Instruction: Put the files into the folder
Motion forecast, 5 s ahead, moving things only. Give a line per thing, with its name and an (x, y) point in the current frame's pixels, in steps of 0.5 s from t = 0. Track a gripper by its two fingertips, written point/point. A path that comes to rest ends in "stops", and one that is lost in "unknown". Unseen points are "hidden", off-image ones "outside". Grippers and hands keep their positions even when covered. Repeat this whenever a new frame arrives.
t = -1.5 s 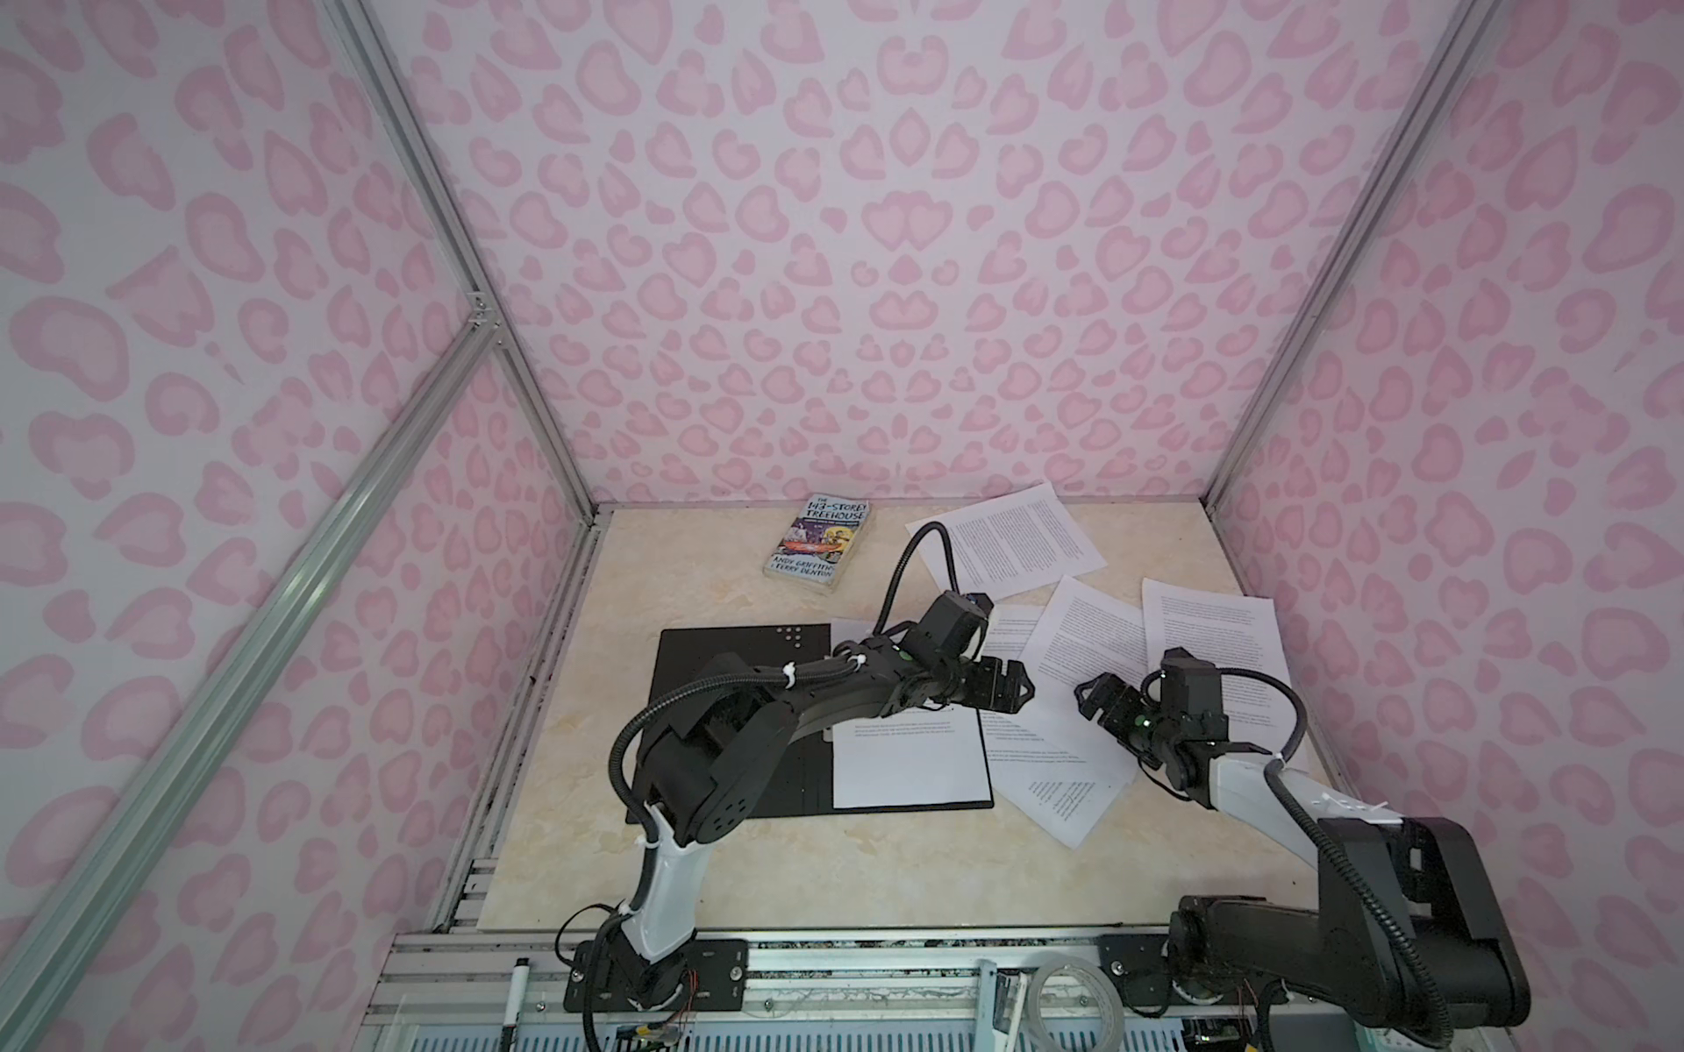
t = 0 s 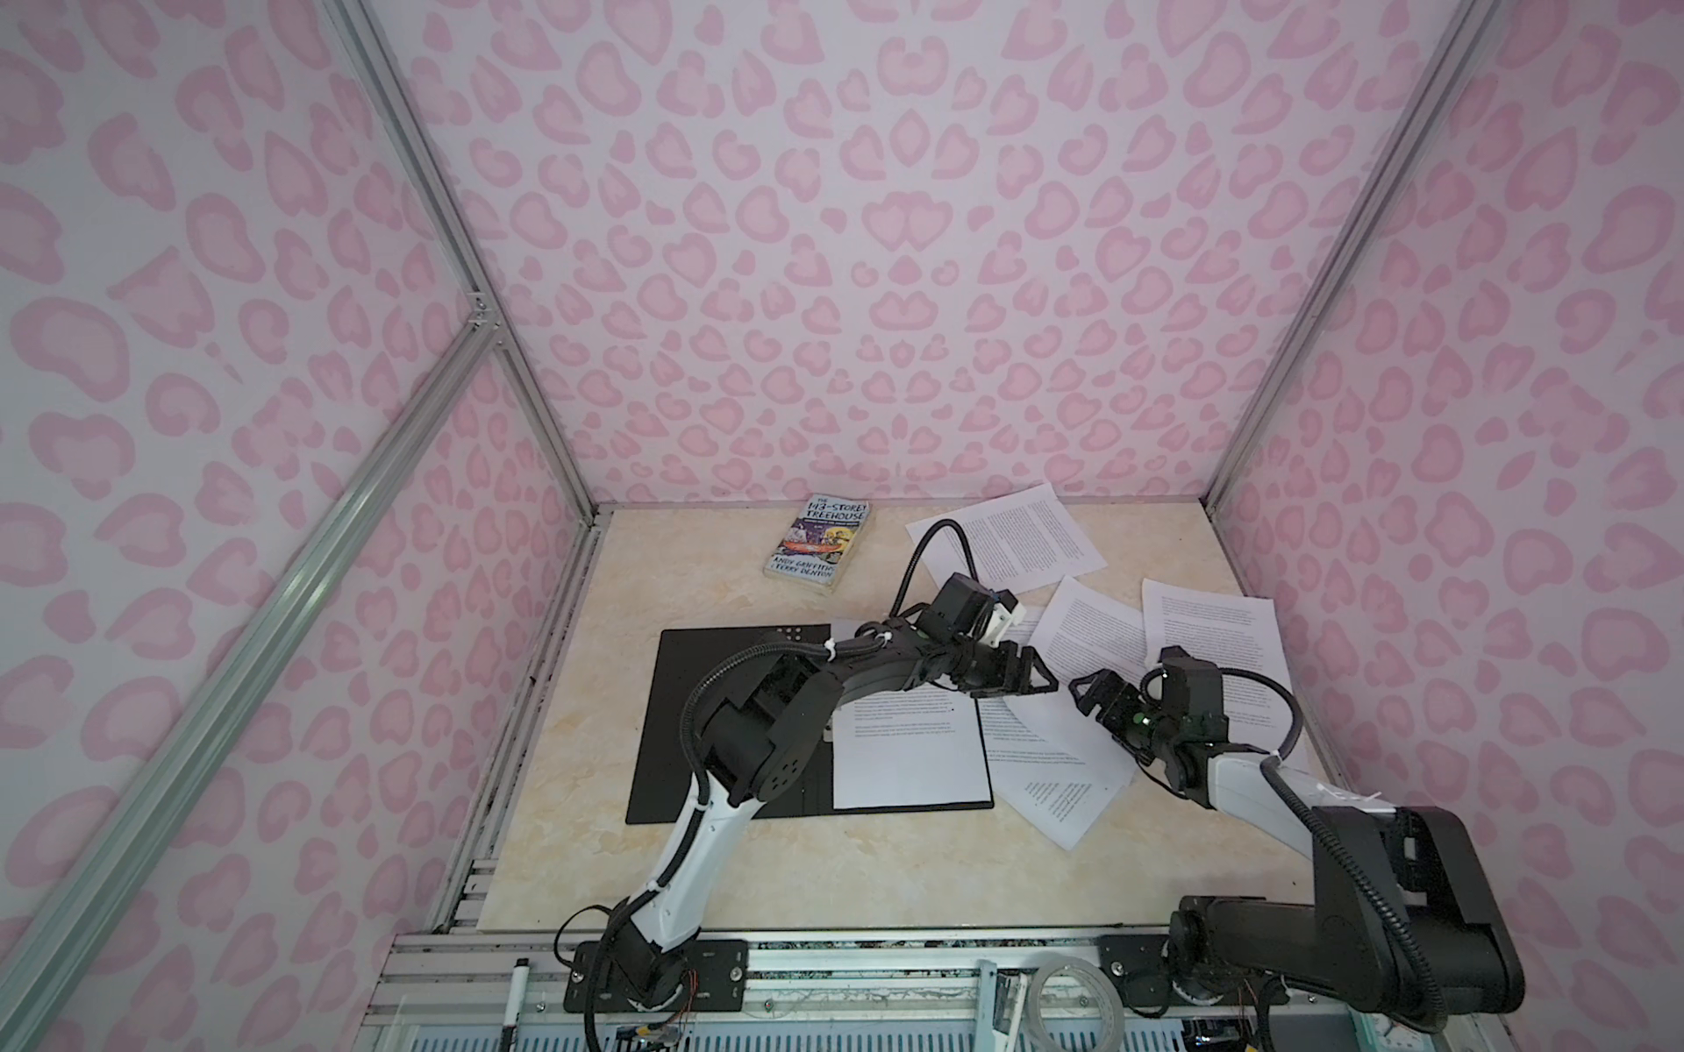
printed paper sheet: (1084, 676) (1084, 677) (1084, 678) (1084, 679) (1063, 647) (988, 563) (901, 610) (829, 680) stops
robot's left gripper: (1025, 686)/(1059, 684) (1041, 676)/(1044, 676) (1040, 675)/(1041, 675) (1026, 683)/(1027, 683) (1031, 655)/(1031, 655) (993, 552)/(993, 553) (859, 621)/(859, 621) (773, 730)/(774, 729) (763, 757)/(764, 756) stops
robot's right gripper: (1072, 686)/(1111, 721) (1075, 690)/(1116, 727) (1085, 680)/(1131, 713) (1089, 681)/(1137, 712) (1084, 682)/(1130, 712) (1073, 684)/(1120, 713) (1047, 684)/(1092, 708) (993, 693)/(1038, 707) (903, 724)/(944, 719) (847, 697)/(885, 696) (843, 680)/(873, 684)

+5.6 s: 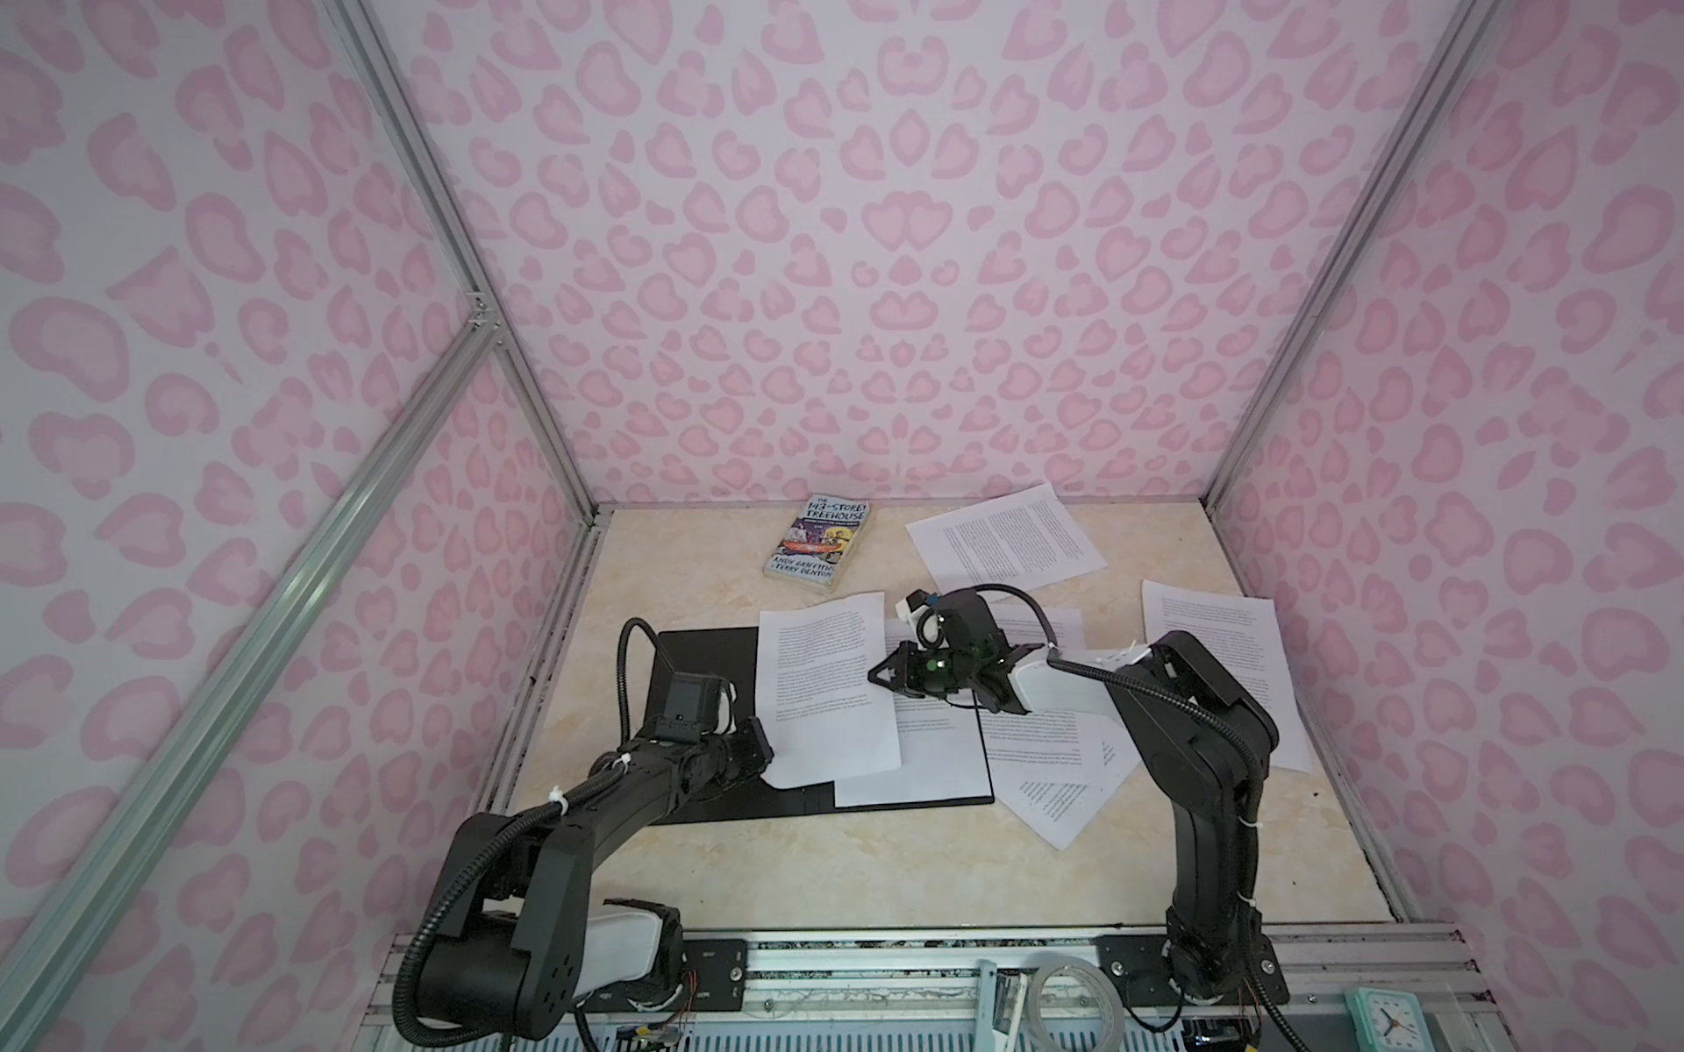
printed paper sheet: (826, 689) (870, 700) (915, 711) stops
robot's left gripper: (769, 752)/(772, 750) (747, 750)/(791, 726) (748, 753)/(794, 728) (753, 758)/(798, 732) (756, 755)/(800, 730) (757, 756)/(801, 731) (757, 756)/(801, 731) (758, 755)/(802, 730) (768, 757)/(813, 734) (778, 747)/(820, 723) (778, 745)/(820, 722)
robot's right gripper: (868, 675)/(869, 675) (951, 677)/(952, 678) (966, 704)/(967, 704) (955, 692)/(956, 692) (946, 691)/(946, 691) (943, 695)/(944, 695) (934, 694)/(952, 697) (992, 676)/(1032, 688) (1083, 661)/(1120, 690) (1069, 673)/(1104, 700) (1049, 672)/(1080, 699)

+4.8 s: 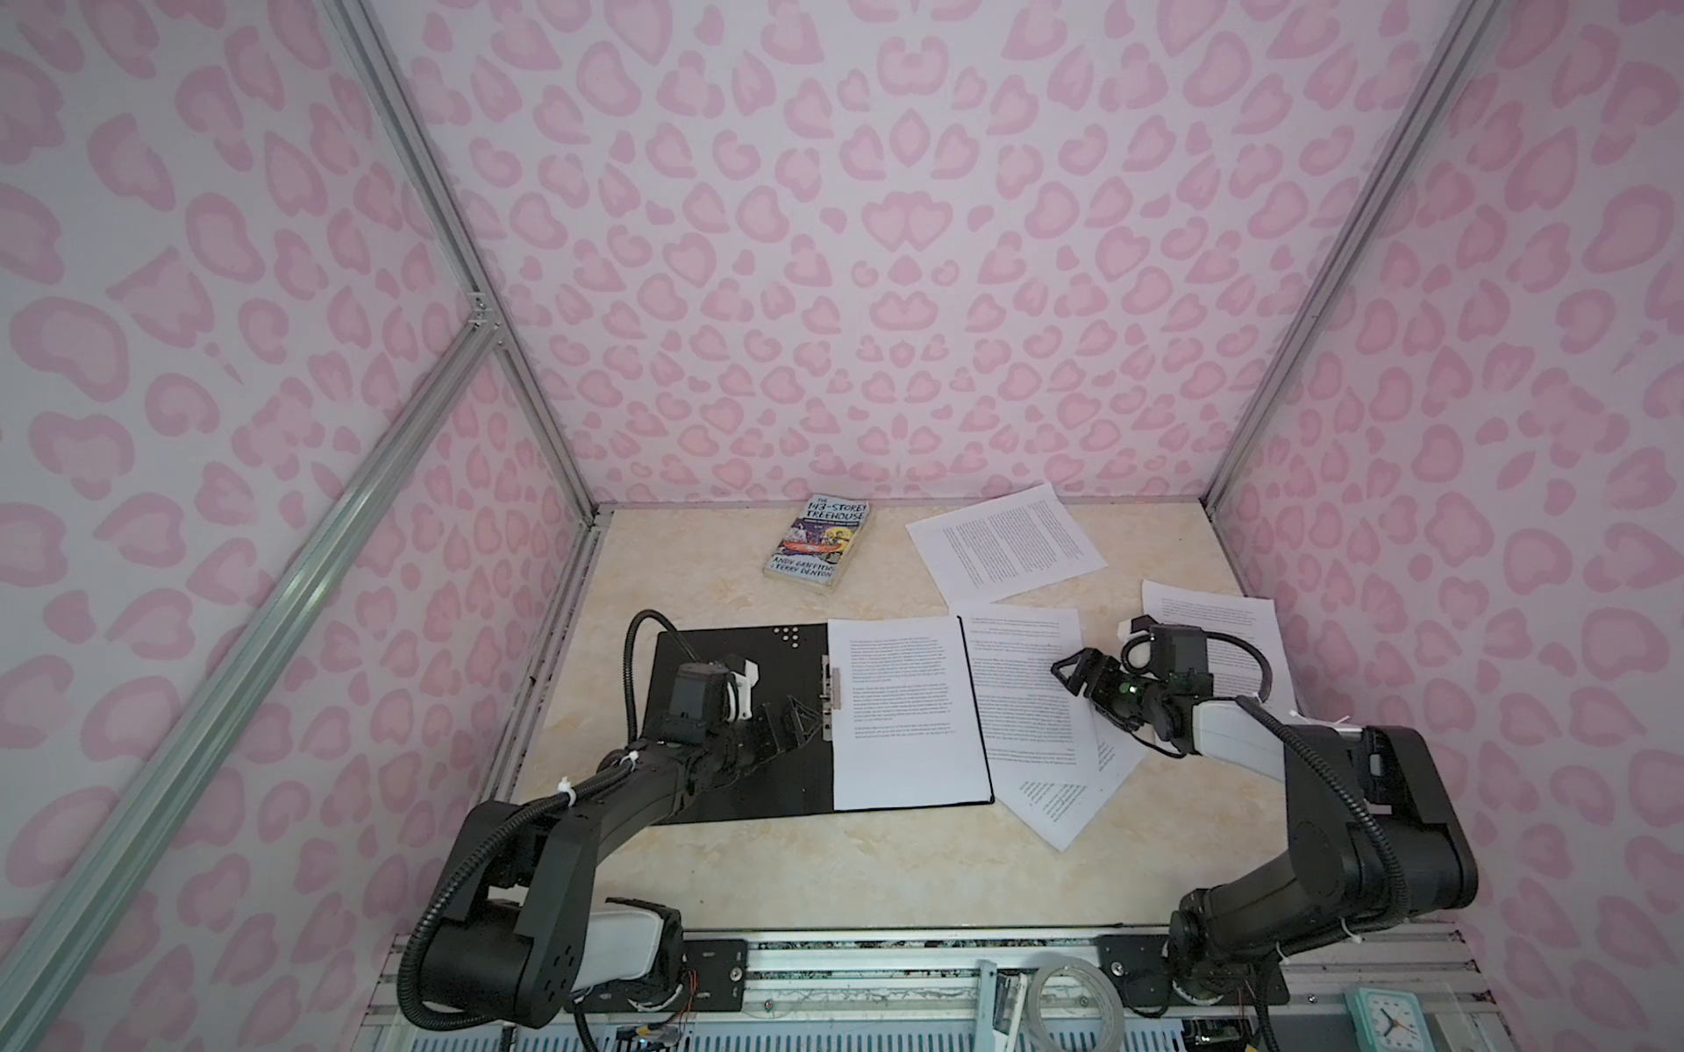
printed paper sheet: (1026, 692) (1013, 692) (1005, 697) (1002, 697) (1000, 697) (997, 697) (994, 696) (990, 695) (992, 699) (991, 693) (1002, 669)
robot's right gripper: (1053, 671)/(1087, 696) (1038, 661)/(1067, 686) (1042, 683)/(1067, 710) (1040, 678)/(1058, 701) (1035, 694)/(1053, 714) (1039, 701)/(1055, 714) (1033, 698)/(1050, 708) (1021, 707)/(1040, 721) (1016, 713)/(1037, 721) (1028, 698)/(1031, 699) (1046, 648)/(1047, 648)

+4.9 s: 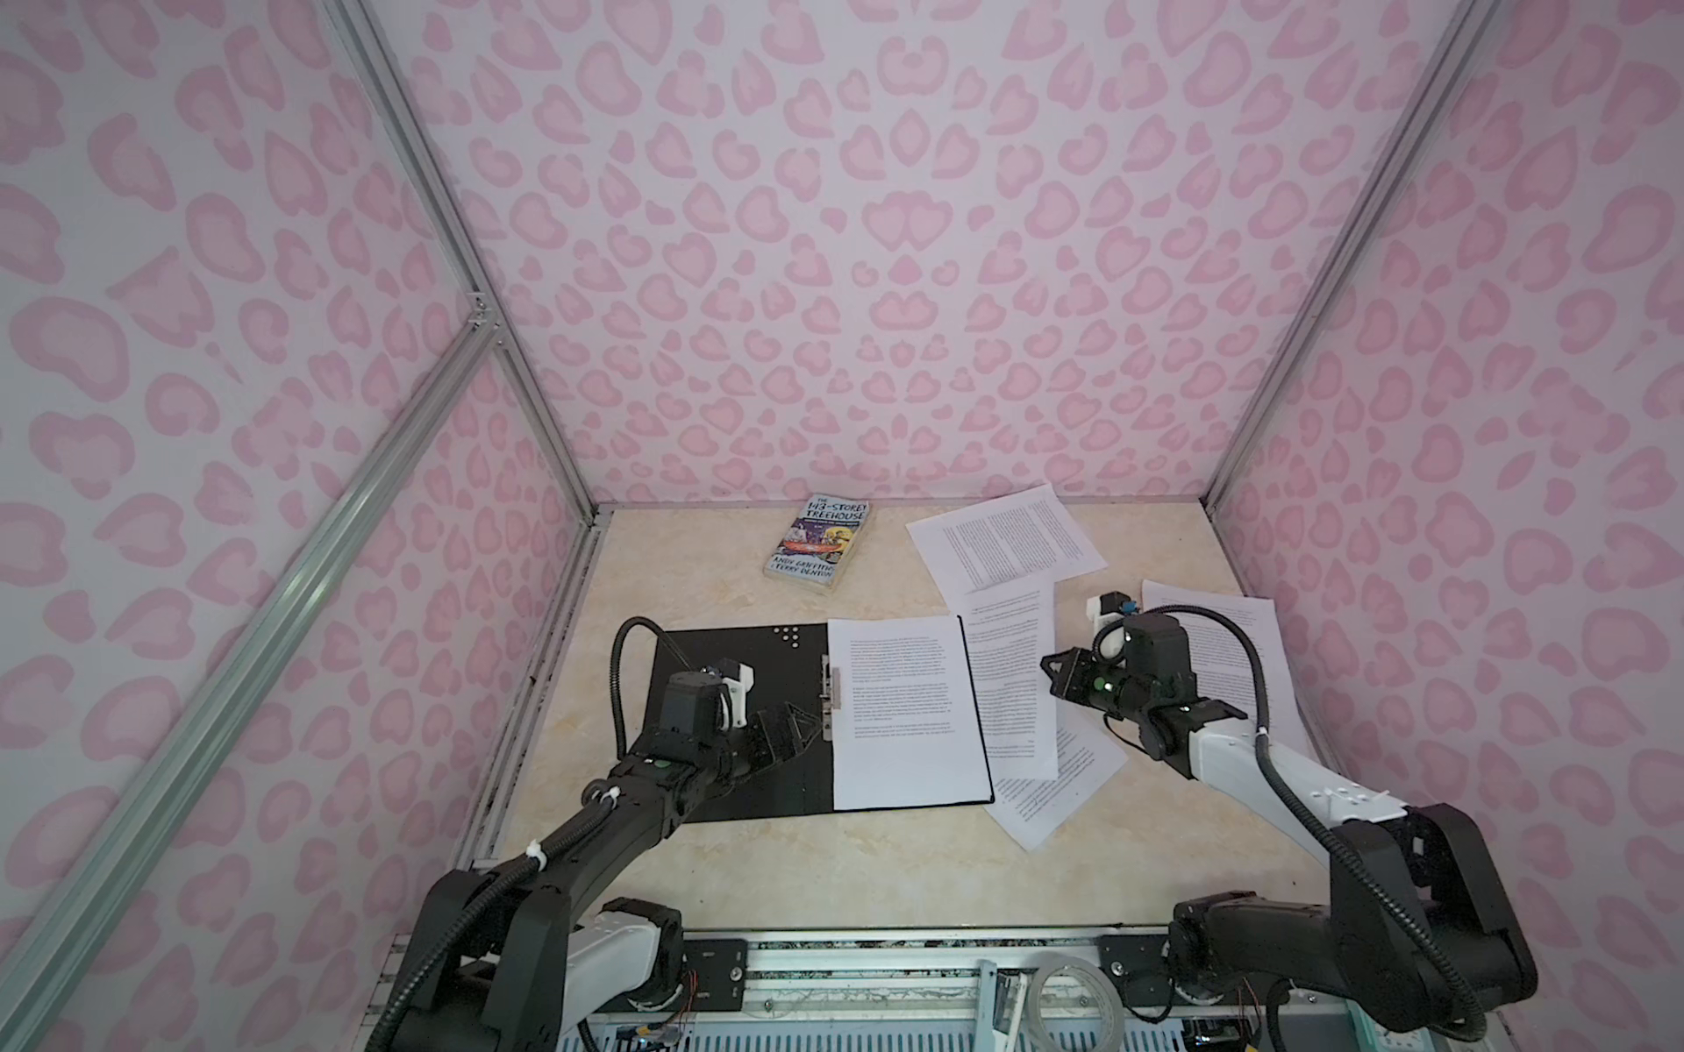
printed paper sheet: (1000, 679) (1010, 631) (971, 652) (963, 668) (963, 671) (961, 672) (960, 673) (960, 676) (963, 684) (968, 668) (918, 647)
robot's left gripper: (776, 746)/(820, 723) (774, 695)/(814, 681) (830, 571)/(880, 582) (916, 566)/(942, 646) (951, 603)/(951, 643) (921, 592)/(927, 639) (918, 597)/(922, 631) (916, 613)/(918, 627) (916, 625)/(917, 626) (893, 601)/(894, 602) (855, 591)/(856, 592)
robot's right gripper: (1042, 661)/(1044, 662) (1039, 603)/(1040, 603) (995, 650)/(996, 649) (980, 660)/(981, 659) (980, 670)/(981, 669) (976, 669)/(978, 667) (974, 667)/(975, 666) (975, 672)/(977, 670) (978, 676)/(981, 673) (1032, 620)/(1097, 609) (1040, 621)/(1097, 627)

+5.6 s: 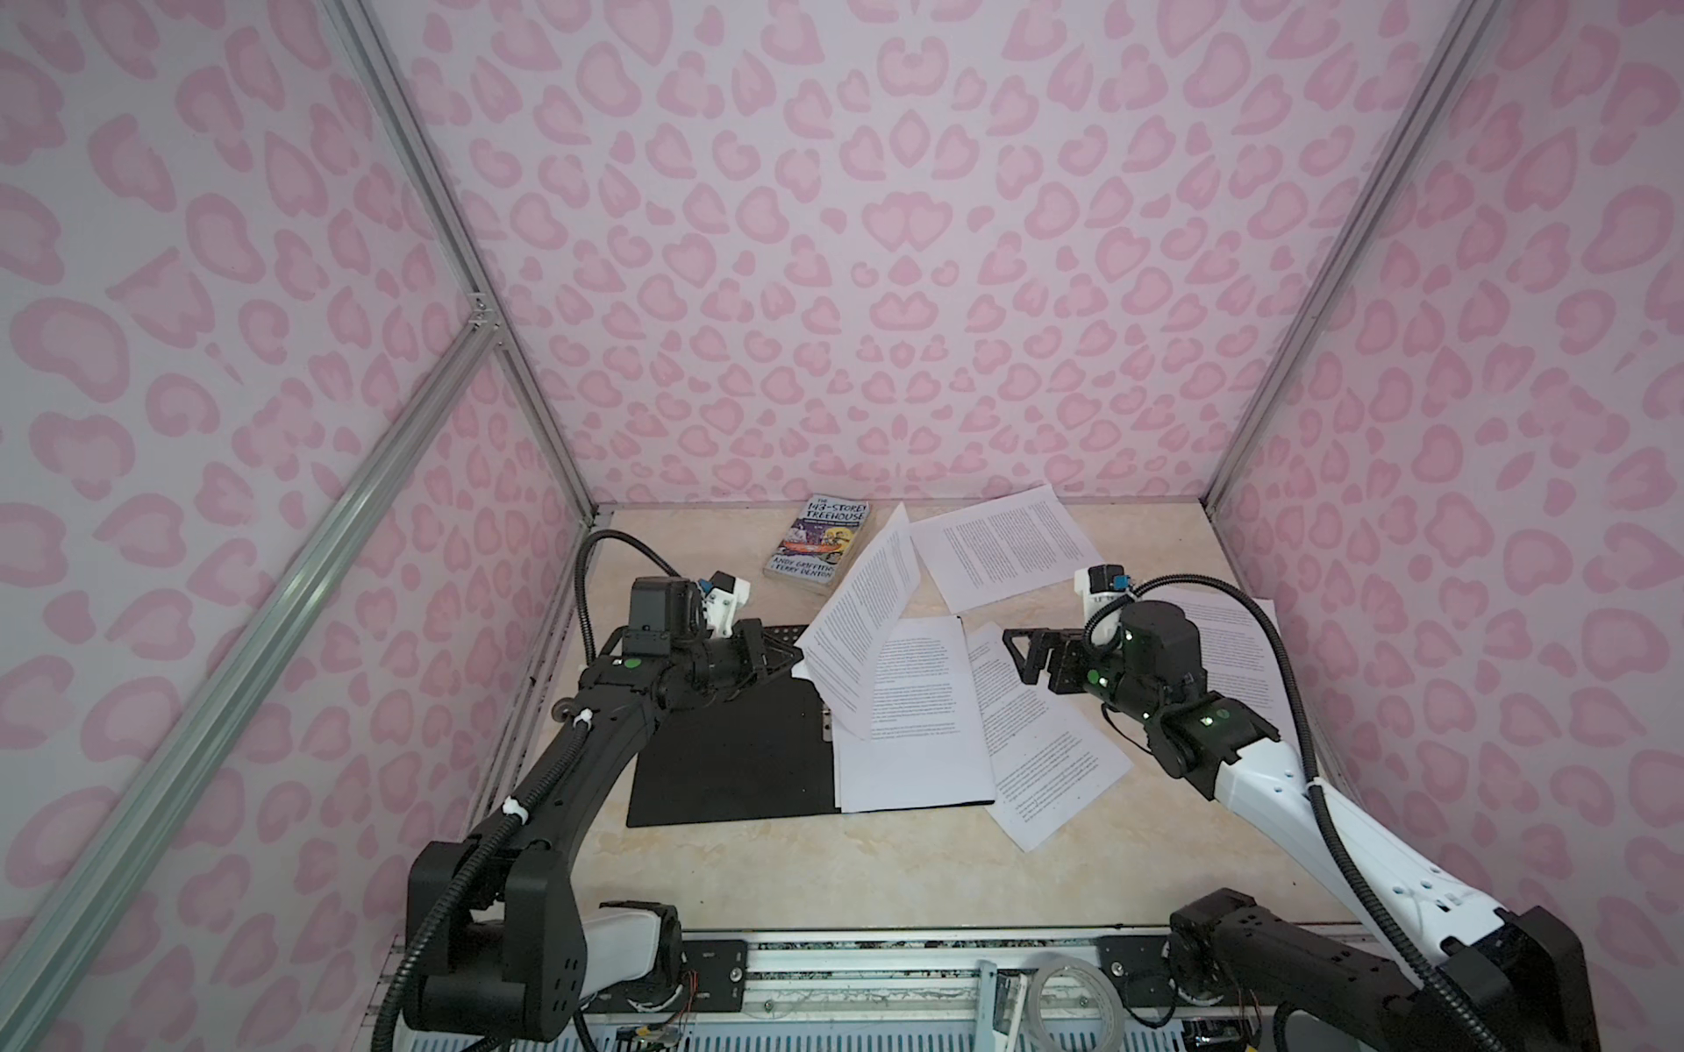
printed paper sheet: (858, 621) (800, 634) (800, 657) (791, 665) (782, 673) (782, 673) (805, 663) (881, 659) (939, 682) (926, 699) (922, 704)
robot's left gripper: (802, 652)/(803, 652) (772, 682)/(772, 681) (763, 725)/(764, 725) (751, 745)/(751, 744) (752, 752)/(753, 752) (750, 751)/(751, 751) (743, 749)/(756, 739) (764, 683)/(813, 663) (780, 698)/(837, 687) stops
robot's right gripper: (1006, 633)/(1062, 633) (976, 653)/(1030, 648) (912, 691)/(958, 686) (871, 706)/(911, 697) (850, 708)/(879, 701) (853, 695)/(863, 695) (852, 684)/(852, 684) (974, 683)/(976, 683) (1006, 721)/(1007, 721) (989, 730)/(990, 730) (979, 730)/(980, 730)

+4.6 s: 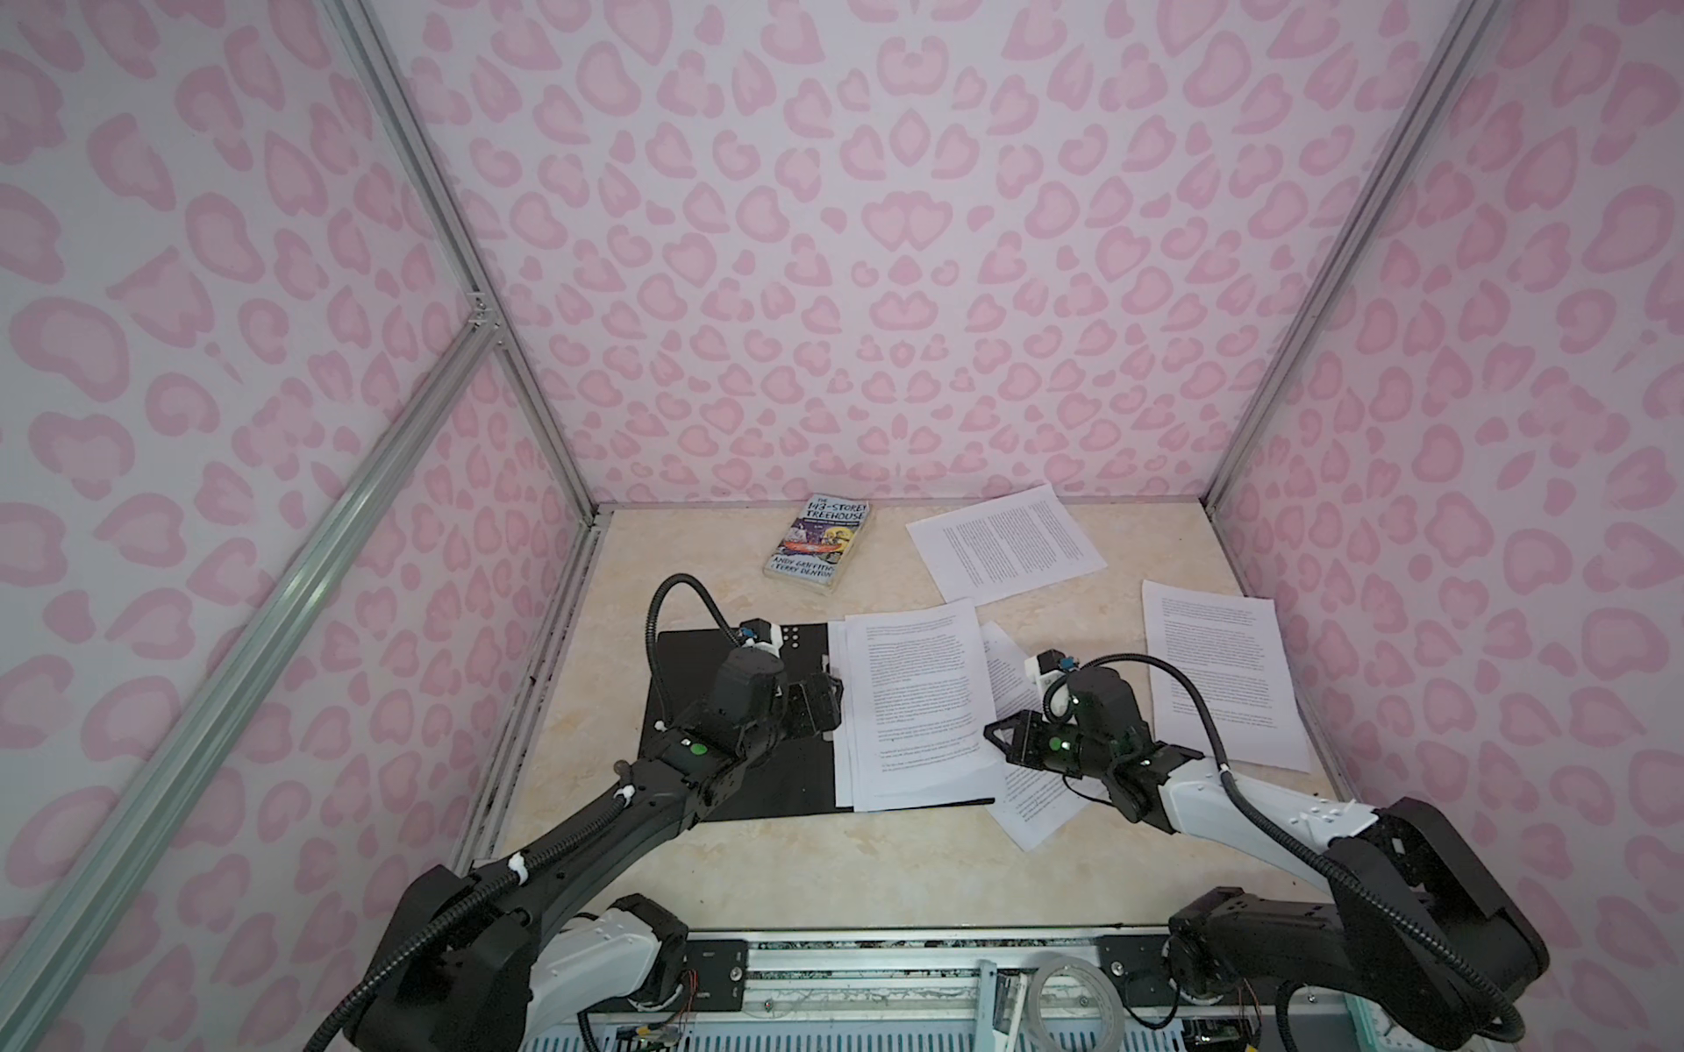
robot's left gripper: (783, 694)/(841, 683) (789, 697)/(846, 686) (789, 696)/(846, 685) (783, 693)/(841, 681) (798, 712)/(853, 697) (821, 717)/(867, 694) stops
robot's right gripper: (986, 730)/(987, 731) (979, 730)/(980, 731) (977, 731)/(979, 732) (980, 722)/(1020, 732) (960, 708)/(1004, 713) (945, 693)/(989, 700) (943, 700)/(988, 707) (940, 703)/(987, 703) (941, 710)/(988, 711) (937, 712)/(982, 715) (957, 702)/(1004, 706)

